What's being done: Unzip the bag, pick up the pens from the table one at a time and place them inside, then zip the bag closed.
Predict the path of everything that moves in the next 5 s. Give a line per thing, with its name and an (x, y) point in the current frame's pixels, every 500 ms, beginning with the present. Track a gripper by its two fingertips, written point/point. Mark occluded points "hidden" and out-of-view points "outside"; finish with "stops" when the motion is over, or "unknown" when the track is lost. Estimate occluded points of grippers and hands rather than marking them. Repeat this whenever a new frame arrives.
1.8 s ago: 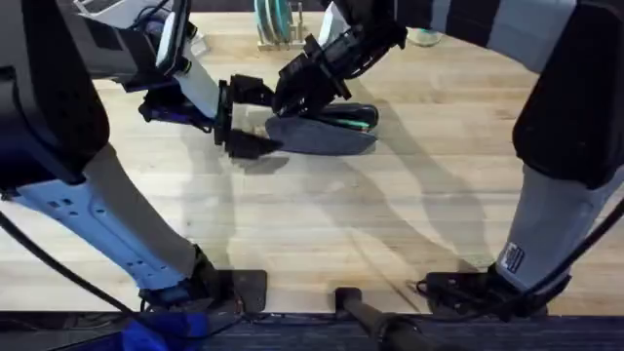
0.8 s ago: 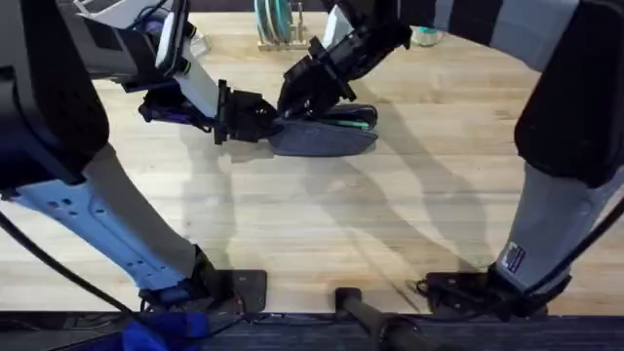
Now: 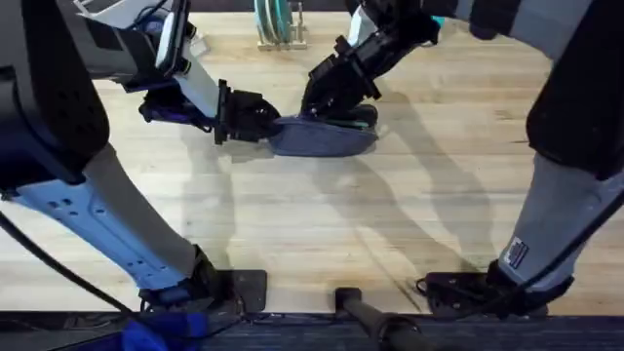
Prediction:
robot's right gripper: (306, 111)/(306, 111) (323, 112)/(323, 112) (343, 108)/(343, 108) (365, 106)/(365, 106) (383, 113)/(383, 114) (399, 118)/(399, 118) (411, 123)/(411, 123) (412, 124)/(412, 124) (396, 114)/(429, 134) (394, 110)/(426, 126) (398, 107)/(442, 104)

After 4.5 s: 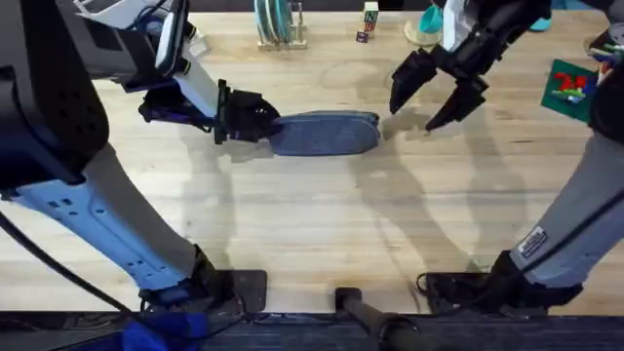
robot's right gripper: (394, 110)/(426, 126) (398, 107)/(442, 104) (388, 122)/(435, 105) (411, 157)/(464, 141) (388, 151)/(418, 117) (382, 156)/(402, 118) (389, 154)/(392, 116) (385, 148)/(382, 104) (380, 145)/(376, 103) (372, 145)/(369, 105) (371, 146)/(368, 110)

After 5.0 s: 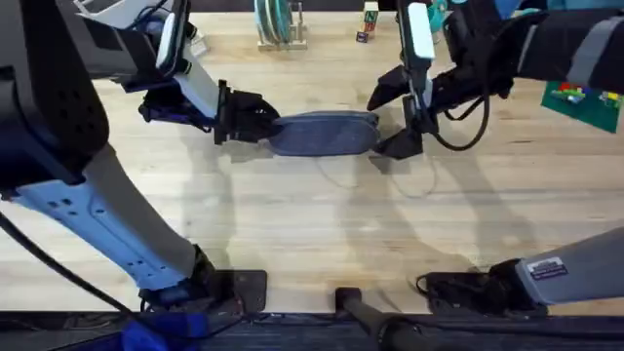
robot's right gripper: (371, 146)/(368, 110) (370, 143)/(367, 111) (373, 139)/(372, 104) (373, 129)/(372, 114) (373, 122)/(373, 122) (377, 126)/(377, 126) (388, 127)/(388, 127) (403, 130)/(403, 130) (403, 137)/(403, 137) (408, 159)/(408, 159) (408, 159)/(408, 159)

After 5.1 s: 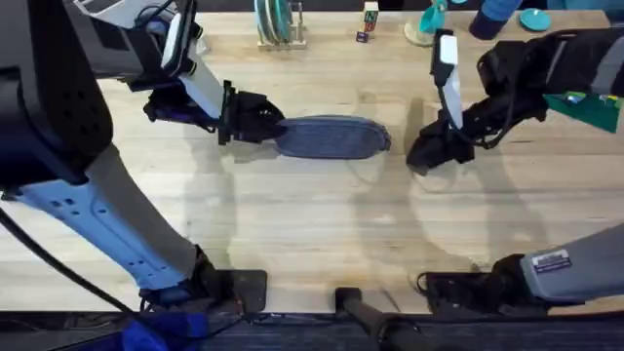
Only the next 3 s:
robot's left gripper: (286, 124)/(286, 124) (285, 119)/(285, 129) (282, 104)/(282, 143) (278, 101)/(278, 139) (250, 89)/(247, 125) (225, 92)/(230, 124) (189, 92)/(217, 135)
robot's right gripper: (408, 159)/(408, 159) (403, 176)/(405, 146) (402, 173)/(405, 144) (403, 165)/(418, 146) (415, 157)/(435, 141) (433, 150)/(464, 133) (457, 154)/(500, 132)

